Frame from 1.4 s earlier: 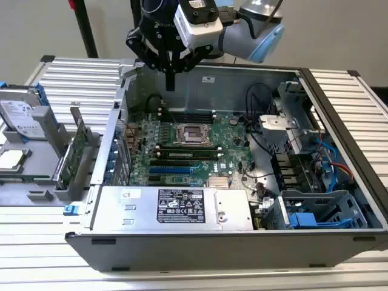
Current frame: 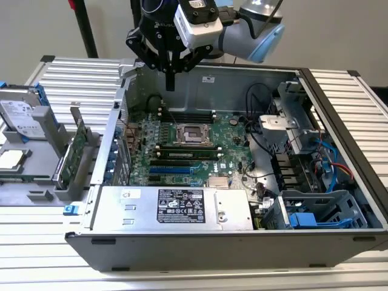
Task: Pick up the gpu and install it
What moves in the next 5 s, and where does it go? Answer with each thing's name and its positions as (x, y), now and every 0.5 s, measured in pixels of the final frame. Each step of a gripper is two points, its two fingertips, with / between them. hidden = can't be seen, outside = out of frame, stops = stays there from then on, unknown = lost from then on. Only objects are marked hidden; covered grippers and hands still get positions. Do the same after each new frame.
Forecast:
gripper: (170, 88)/(170, 88) (170, 88)/(170, 88) (168, 88)/(168, 88) (164, 88)/(164, 88) (160, 87)/(160, 87) (156, 87)/(156, 87) (153, 87)/(153, 87) (149, 87)/(149, 87) (145, 87)/(145, 87) (141, 87)/(141, 87) (138, 86)/(138, 86)

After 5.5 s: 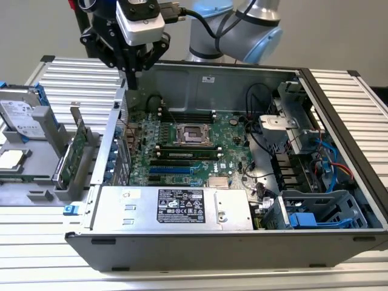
gripper: (133, 86)/(133, 86) (128, 86)/(128, 86) (122, 86)/(122, 86) (116, 86)/(116, 86) (112, 85)/(112, 85) (108, 85)/(108, 85) (104, 85)/(104, 85) (100, 85)/(100, 85) (96, 85)/(96, 85) (92, 85)/(92, 85) (86, 85)/(86, 85)

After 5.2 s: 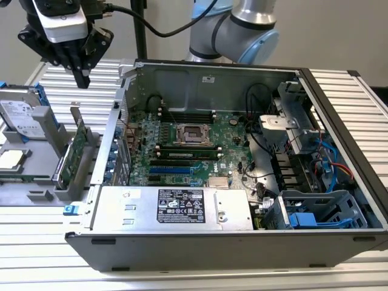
gripper: (84, 84)/(84, 84) (77, 84)/(77, 84) (69, 84)/(69, 84) (61, 84)/(61, 84) (55, 83)/(55, 83) (49, 83)/(49, 83) (43, 83)/(43, 83) (39, 83)/(39, 83) (37, 83)/(37, 83) stops

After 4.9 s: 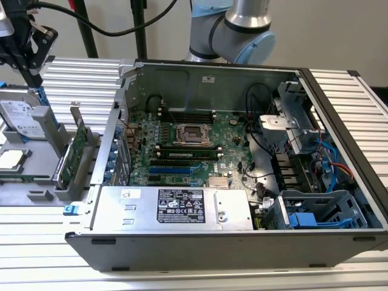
gripper: (35, 84)/(35, 84) (35, 85)/(35, 85) (34, 87)/(34, 87) (34, 88)/(34, 88) (34, 89)/(34, 89) (33, 90)/(33, 90) (33, 91)/(33, 91) stops

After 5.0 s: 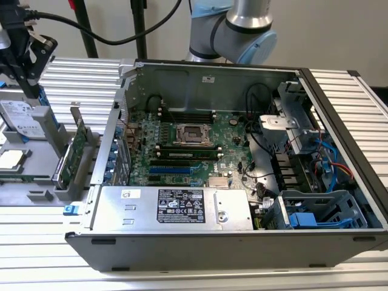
gripper: (34, 93)/(34, 93) (33, 94)/(33, 94) (33, 94)/(33, 94) (58, 89)/(1, 85) (58, 90)/(1, 85) (58, 90)/(1, 86) (58, 91)/(2, 87) (58, 92)/(2, 88) (59, 93)/(2, 89) (60, 94)/(5, 90) (62, 96)/(7, 92)

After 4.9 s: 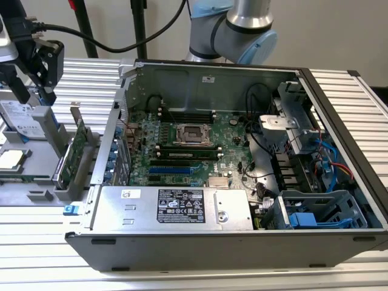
gripper: (62, 96)/(6, 92) (64, 97)/(8, 93) (65, 98)/(9, 94) (66, 99)/(11, 95) (66, 99)/(11, 95) (67, 100)/(12, 96) (68, 101)/(13, 97) (69, 102)/(14, 99) (70, 105)/(16, 101) (71, 108)/(17, 104) (71, 110)/(18, 106)

